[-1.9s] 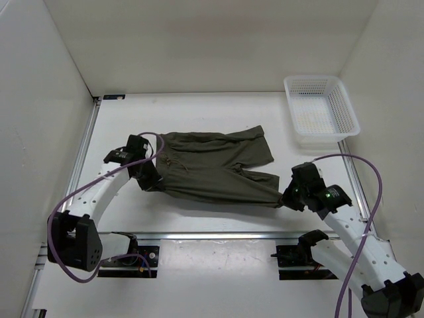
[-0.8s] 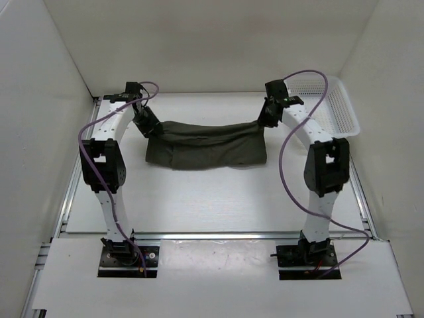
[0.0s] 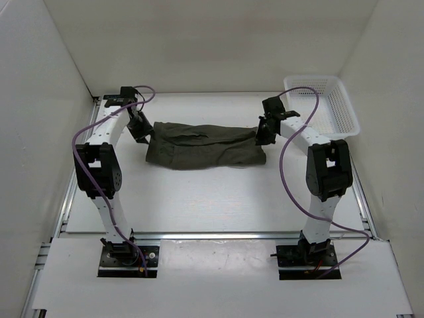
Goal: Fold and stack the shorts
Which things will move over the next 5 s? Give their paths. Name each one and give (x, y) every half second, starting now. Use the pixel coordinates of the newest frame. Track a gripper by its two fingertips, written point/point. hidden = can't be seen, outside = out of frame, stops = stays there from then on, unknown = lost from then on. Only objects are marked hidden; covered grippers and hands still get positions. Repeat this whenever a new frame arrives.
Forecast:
olive green shorts: (206, 146) (206, 146) (206, 144) (205, 147) (207, 159) (207, 160) (208, 160) (209, 157) stops
robot's left gripper: (148, 143)/(154, 139) (146, 160)/(162, 150) (156, 150)/(156, 150) (152, 150)/(153, 149) (145, 145)/(149, 143) (148, 149)/(161, 143) (157, 147)/(157, 147) (151, 135)/(151, 135) (149, 126)/(161, 119) (169, 125)/(169, 125) (169, 138)/(169, 138)
robot's right gripper: (257, 144)/(257, 144) (252, 153)/(269, 160) (250, 155)/(258, 160) (257, 151)/(257, 151) (256, 157)/(267, 161) (249, 147)/(260, 153) (252, 151)/(252, 151) (257, 139)/(257, 139) (251, 120)/(260, 125) (242, 132)/(242, 132) (235, 145)/(235, 145)

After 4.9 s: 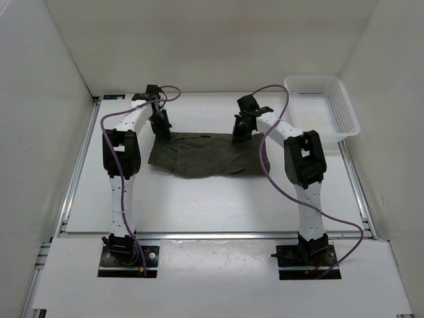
olive green shorts: (209, 154) (206, 153) (205, 153) (205, 153) (205, 153) (206, 152) (206, 152) (204, 151) (196, 150) (188, 150) (183, 149)
robot's left gripper: (170, 138)/(170, 138) (160, 133)/(174, 128) (149, 144)/(157, 141) (151, 152)/(157, 149) (152, 148)/(158, 145) (151, 147)/(157, 144) (142, 145)/(147, 142) (145, 155)/(150, 153) (150, 156)/(154, 154) stops
robot's right gripper: (233, 142)/(233, 142) (245, 136)/(251, 137) (259, 165)/(272, 174) (253, 162)/(263, 173) (254, 150)/(268, 157) (251, 155)/(251, 155) (258, 145)/(258, 145) (241, 126)/(241, 126) (209, 122)/(209, 122) (178, 128)/(178, 128) (154, 132)/(169, 133)

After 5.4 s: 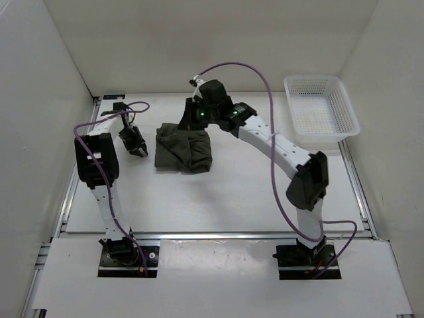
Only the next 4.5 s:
olive green shorts: (184, 148) (184, 148) (184, 148) (184, 148) (184, 148) (187, 148) (189, 148) (191, 149) (194, 153) (197, 155)
robot's left gripper: (143, 156)/(147, 153) (137, 143)/(141, 140) (131, 140)/(136, 137) (128, 135)/(132, 132) (175, 135)/(175, 135) (162, 155)/(163, 155) (164, 142)/(164, 142) (178, 141)/(178, 141) (178, 129)/(178, 129) (162, 114)/(169, 111)
robot's right gripper: (178, 127)/(179, 127) (199, 135)/(199, 135) (182, 152)/(182, 152) (170, 159)/(170, 159) (195, 130)/(195, 130) (198, 138)/(198, 138) (205, 131)/(205, 131) (203, 152)/(203, 152) (212, 168)/(212, 168) (220, 130)/(242, 132)

